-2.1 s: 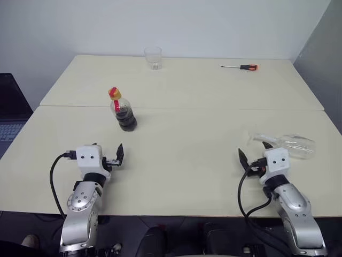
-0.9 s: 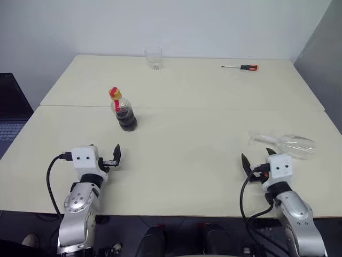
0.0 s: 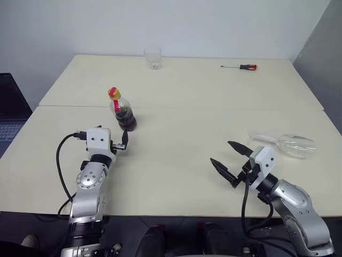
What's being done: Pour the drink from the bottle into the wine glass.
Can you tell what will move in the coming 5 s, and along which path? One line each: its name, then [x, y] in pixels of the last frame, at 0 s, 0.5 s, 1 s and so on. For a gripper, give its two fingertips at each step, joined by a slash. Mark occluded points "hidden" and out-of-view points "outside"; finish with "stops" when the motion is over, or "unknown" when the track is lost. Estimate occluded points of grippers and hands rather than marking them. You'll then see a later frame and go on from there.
plastic bottle of dark drink: [123, 112] [123, 112] [123, 112] [124, 111] [125, 110] [125, 109] [131, 110] [160, 112] [174, 115] [176, 116] [177, 121]
yellow bottle cap with red tape: [115, 93] [115, 93] [115, 93] [115, 92] [117, 91] [118, 90] [127, 90] [158, 92] [174, 95] [177, 96] [178, 100]
left gripper: [100, 125]/[126, 128] [106, 117]/[132, 120] [112, 111]/[137, 113] [115, 107]/[139, 109] [116, 106]/[140, 107] [117, 104]/[140, 105] [125, 104]/[141, 105] [156, 105]/[170, 111] [171, 108]/[185, 117] [173, 110]/[187, 120] [177, 114]/[190, 124]
right gripper: [210, 158]/[228, 141] [201, 150]/[215, 128] [195, 145]/[209, 124] [189, 141]/[203, 122] [183, 139]/[197, 122] [180, 137]/[194, 119] [178, 133]/[193, 116] [170, 115]/[186, 99] [165, 104]/[181, 89] [163, 95]/[176, 86] [163, 98]/[169, 91]

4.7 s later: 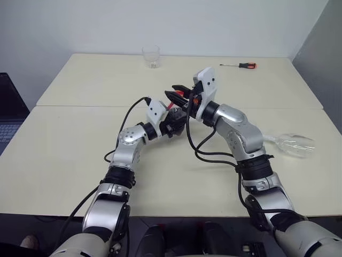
plastic bottle of dark drink: [176, 116] [177, 124] [178, 134] [180, 141] [180, 133] [179, 120] [181, 116] [181, 117] [178, 131] [175, 142] [175, 142]
yellow bottle cap with red tape: [178, 95] [177, 102] [176, 111] [175, 118] [174, 111] [176, 99] [179, 95] [179, 95] [175, 106] [177, 116] [179, 116]
left gripper: [174, 110]/[188, 119] [179, 117]/[191, 127] [184, 126]/[195, 137] [188, 134]/[198, 145] [186, 126]/[197, 137] [181, 113]/[195, 122] [182, 109]/[196, 118] [183, 110]/[197, 120] [183, 124]/[194, 134] [184, 137]/[190, 148] [184, 138]/[190, 149]
right gripper: [165, 92]/[172, 86] [163, 102]/[167, 94] [160, 116]/[161, 105] [159, 126]/[160, 107] [164, 116]/[172, 92] [162, 99]/[178, 82] [159, 91]/[173, 79] [160, 90]/[168, 83] [155, 105]/[159, 97] [158, 121]/[158, 110] [159, 122]/[158, 110]

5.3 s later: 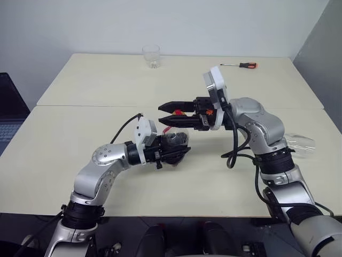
plastic bottle of dark drink: [176, 140] [175, 133] [173, 124] [173, 121] [172, 120] [169, 119] [168, 117] [170, 115] [172, 117] stops
yellow bottle cap with red tape: [179, 115] [176, 107] [173, 101] [173, 97] [172, 96] [169, 95] [169, 93] [171, 91] [173, 93] stops
left gripper: [185, 137]/[191, 148] [182, 127]/[190, 138] [178, 117]/[189, 127] [177, 113]/[188, 123] [175, 113]/[186, 123] [172, 112]/[183, 122] [172, 110]/[183, 120] [173, 109]/[185, 119] [175, 111]/[186, 121] stops
right gripper: [158, 120]/[158, 108] [162, 107]/[169, 92] [164, 95]/[180, 78] [163, 93]/[181, 77] [169, 96]/[185, 79] [175, 100]/[190, 83] [171, 99]/[185, 83] [160, 95]/[176, 78] [159, 92]/[175, 75] [162, 93]/[178, 76] [170, 96]/[185, 77]

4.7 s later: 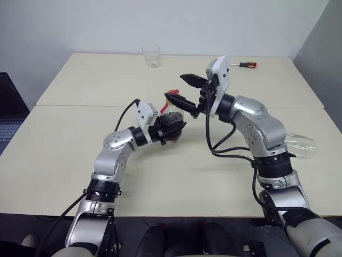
plastic bottle of dark drink: [172, 119] [172, 118] [172, 118] [172, 118] [172, 118] [172, 117] [172, 117] [167, 118] [161, 115] [157, 111] [152, 107]
yellow bottle cap with red tape: [173, 95] [172, 94] [172, 95] [172, 94] [172, 94] [172, 93] [173, 92] [186, 78] [206, 92] [217, 110] [219, 119]
left gripper: [175, 112]/[186, 122] [174, 112]/[185, 122] [175, 112]/[186, 122] [175, 111]/[186, 121] [175, 111]/[186, 121] [175, 111]/[186, 121] [175, 111]/[186, 120] [170, 112]/[182, 122] [164, 109]/[176, 119] [160, 105]/[172, 114] [156, 101]/[168, 110]
right gripper: [165, 94]/[180, 76] [173, 97]/[188, 78] [185, 100]/[200, 83] [181, 103]/[194, 88] [167, 94]/[181, 77] [165, 91]/[174, 80] [163, 89]/[169, 82] [176, 75]/[183, 69] [196, 90]/[204, 85] [210, 110]/[219, 106] [213, 120]/[222, 116]

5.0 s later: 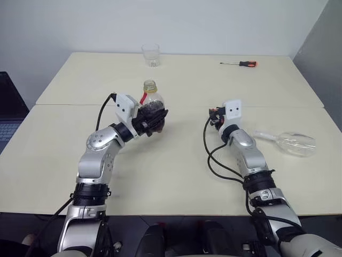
plastic bottle of dark drink: [152, 107] [152, 107] [141, 106] [112, 107] [94, 112] [106, 110] [112, 112] [111, 114] stops
yellow bottle cap with red tape: [219, 119] [223, 121] [225, 123] hidden [226, 123] stops
left gripper: [156, 101]/[168, 110] [155, 101]/[168, 110] [143, 100]/[156, 107] [110, 102]/[126, 106] [91, 107]/[107, 109] [103, 104]/[119, 107] [108, 105]/[125, 109] [105, 106]/[126, 110] [95, 112]/[119, 117] [101, 124]/[126, 129] [142, 128]/[161, 140]
right gripper: [213, 120]/[222, 116] [205, 111]/[222, 106] [193, 111]/[212, 102] [168, 123]/[183, 103] [150, 127]/[164, 105] [154, 129]/[168, 109] [156, 128]/[171, 109] [157, 126]/[171, 107] [164, 129]/[178, 110] [179, 135]/[194, 117] [202, 144]/[220, 130]

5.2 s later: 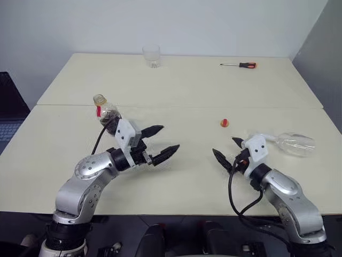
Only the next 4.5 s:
plastic bottle of dark drink: [110, 116] [111, 116] [111, 116] [110, 116] [110, 116] [110, 117] [105, 120] stops
yellow bottle cap with red tape: [225, 123] [225, 123] [225, 123] [225, 123] [225, 123] [224, 123] [218, 125] stops
clear wine glass: [286, 142] [286, 142] [286, 142] [286, 142] [286, 142] [284, 143] [277, 143] [276, 142] [275, 137] [278, 131]
left gripper: [164, 126]/[180, 145] [170, 137]/[181, 159] [168, 134]/[180, 153] [167, 132]/[179, 152] [168, 131]/[180, 151] [168, 130]/[180, 151] [167, 132]/[179, 153] stops
right gripper: [213, 149]/[232, 138] [239, 141]/[260, 141] [260, 133]/[265, 152] [263, 128]/[265, 150] [261, 127]/[262, 150] [263, 136]/[264, 159] [256, 131]/[256, 153] [255, 123]/[253, 144] [255, 121]/[252, 142] [261, 127]/[255, 131]

